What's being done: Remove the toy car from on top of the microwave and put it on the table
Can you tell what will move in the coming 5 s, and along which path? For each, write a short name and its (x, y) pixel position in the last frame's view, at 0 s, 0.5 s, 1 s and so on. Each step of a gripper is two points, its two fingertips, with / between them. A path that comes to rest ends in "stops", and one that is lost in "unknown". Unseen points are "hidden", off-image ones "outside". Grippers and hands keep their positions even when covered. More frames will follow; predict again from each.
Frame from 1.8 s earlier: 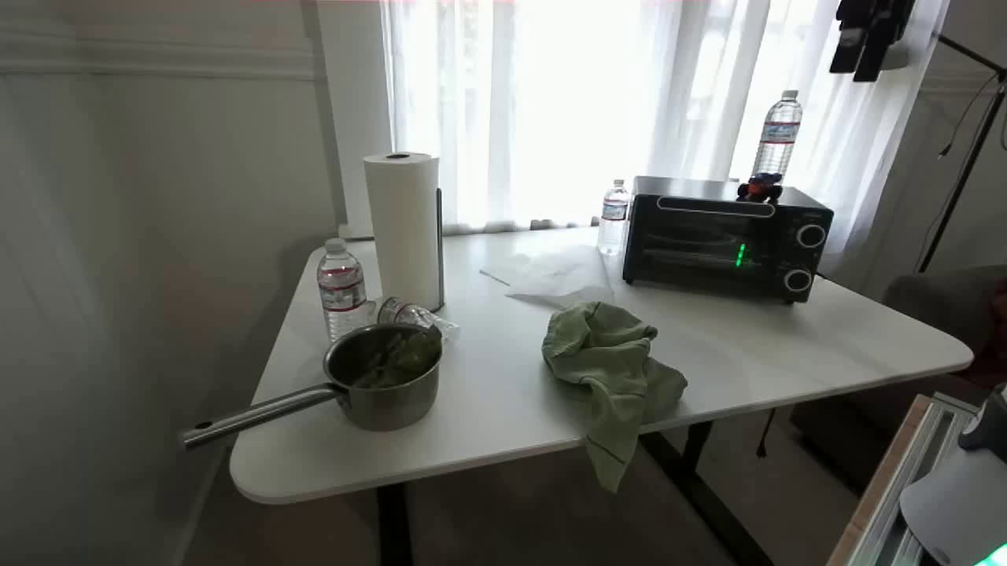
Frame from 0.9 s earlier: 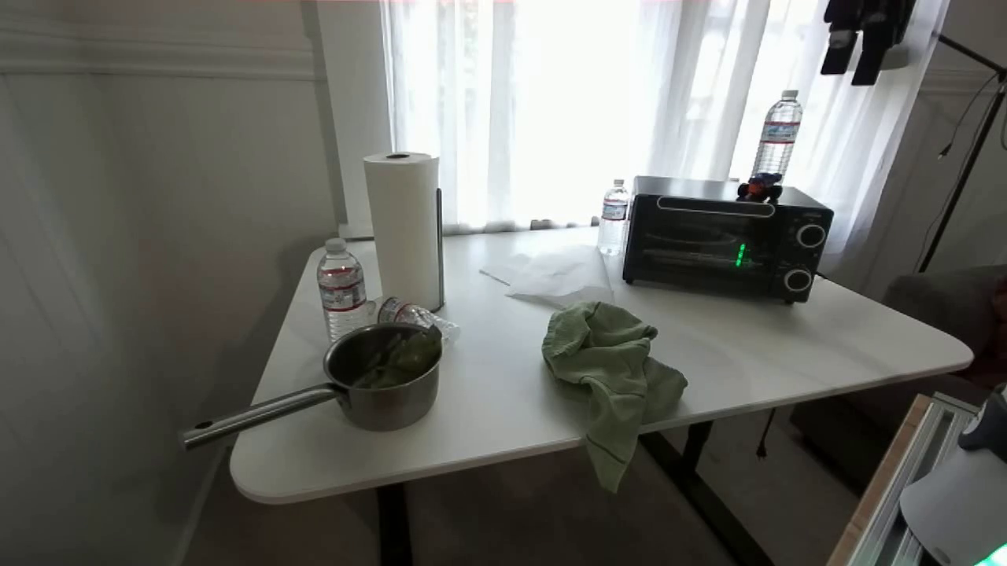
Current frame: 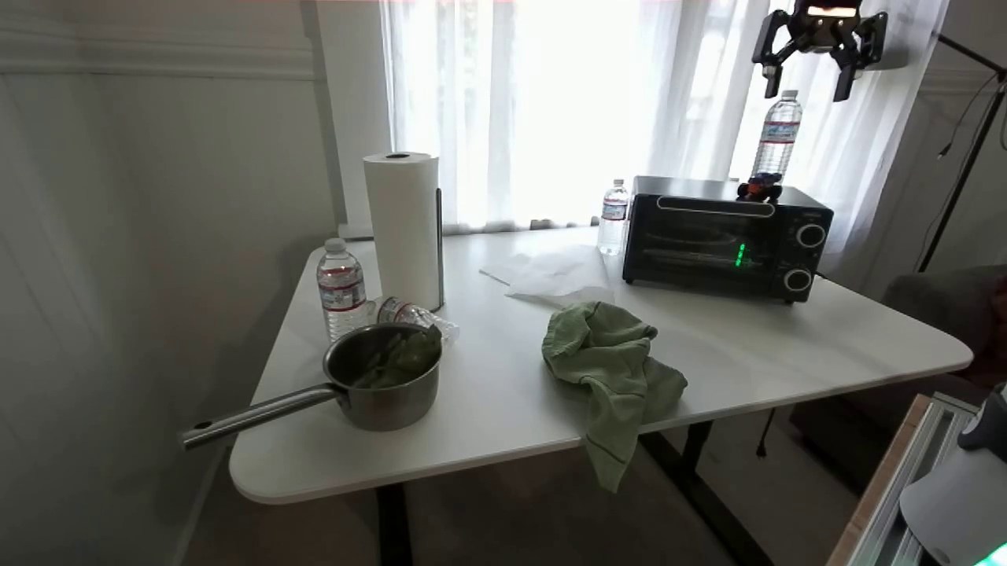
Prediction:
red and blue toy car: (760, 189) (760, 189) (760, 189) (760, 189) (760, 189) (760, 189) (760, 189) (760, 189) (761, 185) (756, 157) (730, 126)
gripper: (840, 102)/(775, 100) (829, 124)/(764, 123) (819, 125)/(754, 123) (810, 142)/(753, 137) (800, 160)/(753, 153) (794, 167)/(750, 159) (779, 177)/(748, 170) (775, 181)/(748, 175) (767, 183)/(754, 180) (769, 153)/(756, 149) (743, 115)/(728, 111)

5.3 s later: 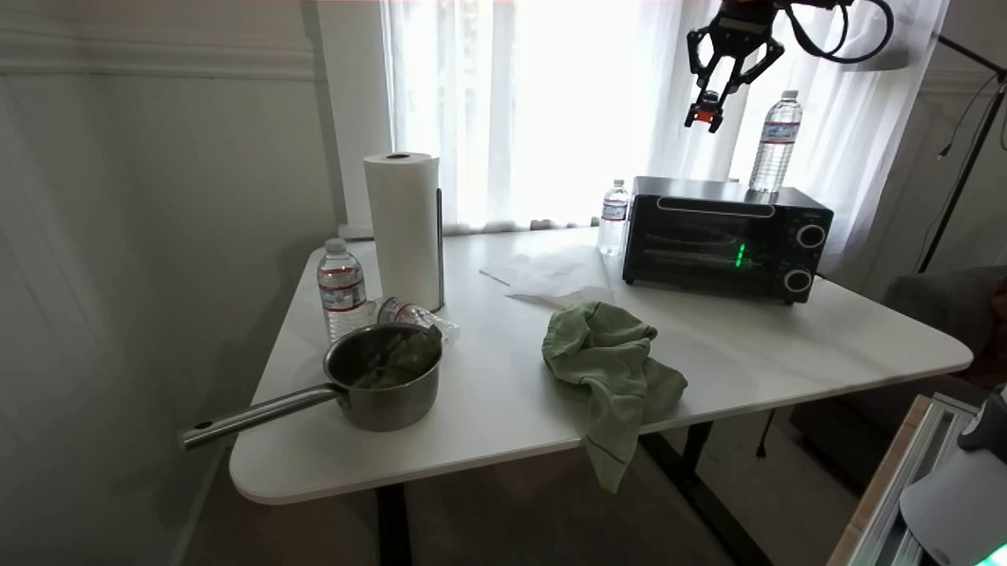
red and blue toy car: (703, 113) (696, 116) (635, 139) (584, 171) (566, 216) (564, 250) (565, 277) (566, 290) (566, 299) stops
gripper: (716, 108)/(699, 104) (707, 110)/(690, 107) (660, 128)/(643, 125) (590, 164)/(574, 161) (573, 213)/(559, 212) (571, 247)/(557, 246) (572, 270)/(559, 271) (578, 256)/(548, 258) (630, 206)/(583, 212) (739, 197)/(683, 199) (850, 162)/(786, 152)

